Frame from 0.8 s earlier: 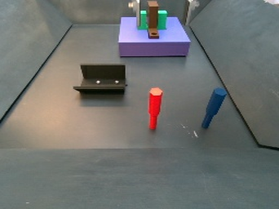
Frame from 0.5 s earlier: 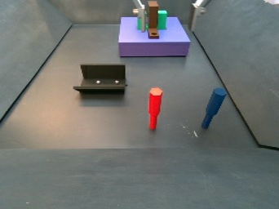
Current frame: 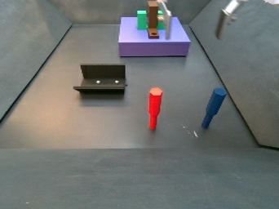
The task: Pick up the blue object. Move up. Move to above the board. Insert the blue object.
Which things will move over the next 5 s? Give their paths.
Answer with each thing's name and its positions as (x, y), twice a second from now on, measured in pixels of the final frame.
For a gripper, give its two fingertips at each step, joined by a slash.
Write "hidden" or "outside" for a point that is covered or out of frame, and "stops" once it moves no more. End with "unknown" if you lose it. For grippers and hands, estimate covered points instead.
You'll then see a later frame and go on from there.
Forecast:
gripper: (166, 36)/(213, 36) (191, 59)/(239, 59) (207, 76)/(255, 76) (206, 82)/(253, 82) (202, 92)/(248, 93) (197, 96)/(242, 97) (197, 101)/(241, 102) (206, 101)/(233, 102) (210, 102)/(230, 102) (209, 101)/(229, 101) (208, 98)/(228, 99)

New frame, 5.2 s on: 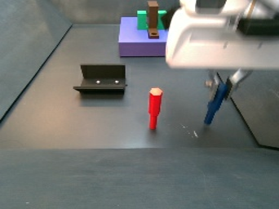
blue cylindrical peg: (216, 103) (247, 46) hidden hidden hidden hidden hidden hidden hidden hidden hidden
gripper: (207, 96)/(227, 97) (226, 52)/(251, 52) outside outside outside outside outside outside outside outside outside

